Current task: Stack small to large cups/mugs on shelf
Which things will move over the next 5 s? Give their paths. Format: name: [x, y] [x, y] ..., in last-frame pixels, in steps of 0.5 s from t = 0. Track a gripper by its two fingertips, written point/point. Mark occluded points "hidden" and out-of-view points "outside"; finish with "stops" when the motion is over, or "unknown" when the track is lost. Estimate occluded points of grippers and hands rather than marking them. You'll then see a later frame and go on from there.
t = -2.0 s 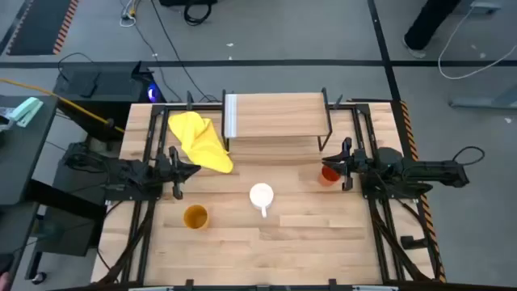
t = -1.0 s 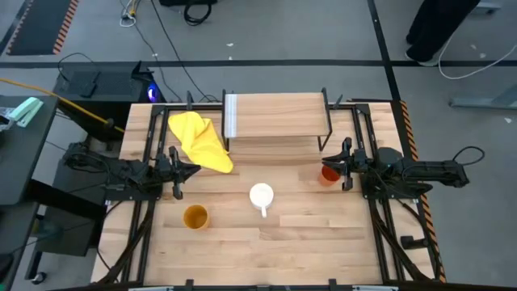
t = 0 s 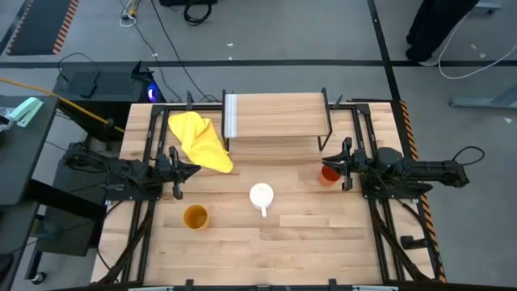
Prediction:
robot's left gripper: [201, 167]/[201, 168] [201, 167]/[201, 168] [201, 166]/[201, 168] [201, 167]/[201, 168] [201, 167]/[201, 168] [201, 167]/[202, 168] [201, 167]/[202, 168] [202, 167]/[202, 168] [202, 167]/[202, 168] [202, 168]/[202, 169] [200, 178]/[199, 179]
robot's right gripper: [322, 162]/[322, 159] [322, 162]/[322, 159] [329, 155]/[328, 152] [340, 151]/[338, 148] [316, 174]/[315, 171] [310, 196]/[309, 192] [303, 202]/[303, 199] [297, 206]/[297, 203] stops

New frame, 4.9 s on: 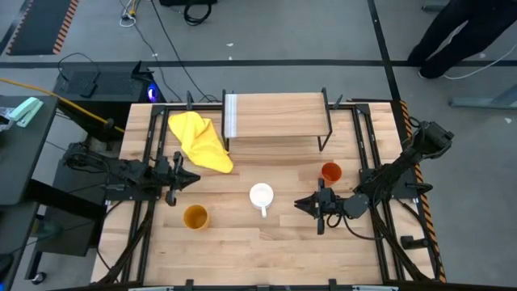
robot's left gripper: [201, 178]/[201, 179] [195, 191]/[194, 192] [206, 212]/[205, 213] [232, 227]/[231, 228] [245, 215]/[245, 216] [248, 210]/[248, 212] [249, 207]/[250, 210] [248, 204]/[249, 207] [249, 201]/[249, 204] [238, 198]/[238, 200] [240, 208]/[241, 211]
robot's right gripper: [294, 205]/[295, 202] [294, 205]/[295, 202] [294, 205]/[295, 202] [295, 205]/[295, 202] [295, 205]/[295, 202] [294, 202]/[295, 199] [281, 196]/[281, 193] [273, 195]/[273, 192] [272, 191]/[273, 188] [272, 193]/[273, 190] [272, 196]/[273, 193]

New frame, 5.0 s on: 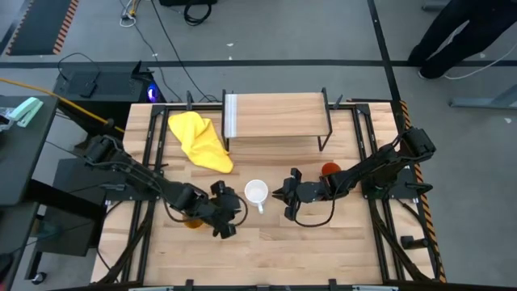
robot's left gripper: [240, 208]/[241, 211] [237, 180]/[238, 183] [240, 175]/[241, 177] [247, 182]/[248, 184] stops

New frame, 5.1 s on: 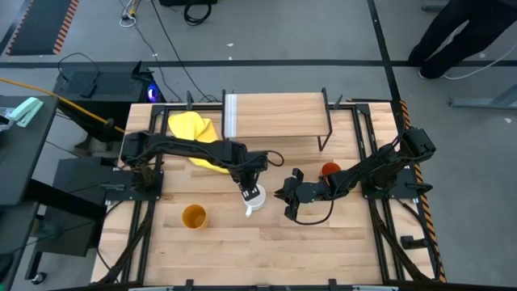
white mug: [254, 198] [253, 197] [253, 197] [253, 197] [255, 191] [258, 180] [261, 151] [260, 130] [258, 129] [254, 127] [249, 121]
robot's left gripper: [249, 182]/[250, 186] [248, 184]/[250, 187] [250, 184]/[251, 185] [251, 184]/[251, 185] [249, 183]/[249, 183] [255, 166]/[255, 166] [256, 133]/[256, 133] [252, 118]/[252, 118] [250, 119]/[250, 119] [245, 115]/[245, 115] [240, 108]/[240, 108]
robot's right gripper: [275, 196]/[275, 193] [275, 196]/[275, 193] [275, 196]/[276, 193] [275, 196]/[276, 193] [275, 196]/[276, 193] [277, 198]/[278, 195] [282, 202]/[282, 199] [287, 173]/[289, 171] [322, 122]/[325, 120] [341, 110]/[341, 110] [336, 116]/[336, 115]

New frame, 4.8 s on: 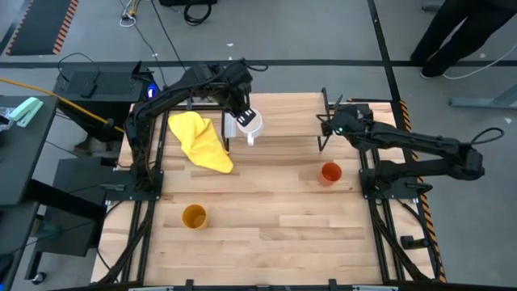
white mug: [250, 124] [246, 116] [243, 116] stops
robot's left gripper: [242, 112]/[242, 112] [238, 105]/[238, 105] [234, 103]/[234, 103] [227, 101]/[227, 101] [228, 104]/[228, 104] [229, 102]/[231, 103] [227, 101]/[230, 102] [237, 100]/[240, 102] [255, 119]/[257, 121] [255, 136]/[256, 138] [239, 141]/[240, 144]
robot's right gripper: [339, 113]/[339, 113] [330, 117]/[330, 117] [323, 120]/[324, 120] [323, 121]/[324, 121] [323, 121]/[324, 121] [323, 121]/[324, 121] [324, 121]/[324, 121] [330, 120]/[331, 120] [340, 124]/[340, 124] [339, 148]/[340, 148] [336, 161]/[336, 160]

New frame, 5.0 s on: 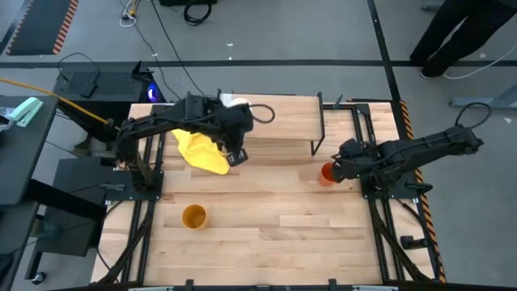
robot's left gripper: [239, 141]/[240, 144] [226, 159]/[226, 161] [209, 162]/[210, 164] [202, 161]/[203, 163] stops

